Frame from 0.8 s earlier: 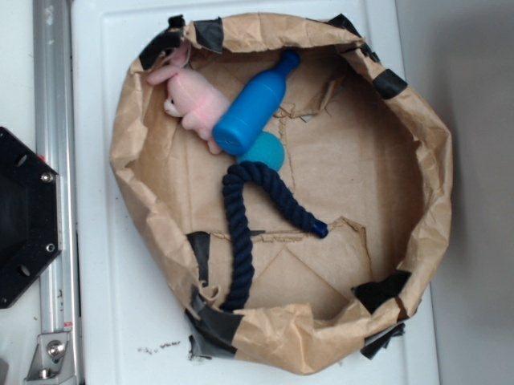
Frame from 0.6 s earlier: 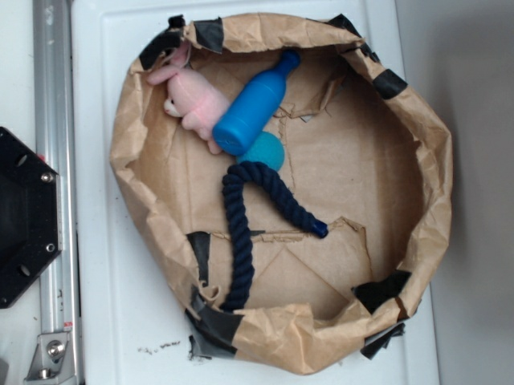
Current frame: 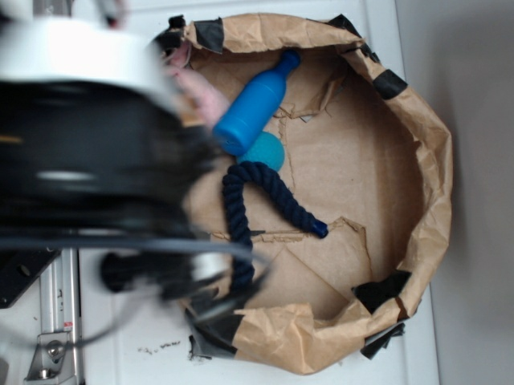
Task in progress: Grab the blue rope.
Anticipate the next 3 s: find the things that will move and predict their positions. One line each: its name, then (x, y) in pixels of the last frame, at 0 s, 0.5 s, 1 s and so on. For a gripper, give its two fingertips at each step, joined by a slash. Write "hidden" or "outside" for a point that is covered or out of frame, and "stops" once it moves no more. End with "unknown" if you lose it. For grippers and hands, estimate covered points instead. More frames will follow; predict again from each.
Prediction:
dark blue rope: (260, 222) (260, 222) (260, 222) (261, 225) (272, 232) (291, 224) hidden
blue plastic bottle: (254, 106) (254, 106) (254, 106) (256, 103) (266, 107) (288, 104) (333, 111)
teal ball: (262, 153) (262, 153) (262, 153) (264, 152) (281, 159) (308, 152) hidden
black robot gripper: (165, 144)/(165, 221) (232, 148)/(232, 221) (249, 148)/(249, 215) (241, 156)/(242, 212) (251, 180)/(251, 211) (300, 188)/(299, 208) (353, 176)/(350, 201)

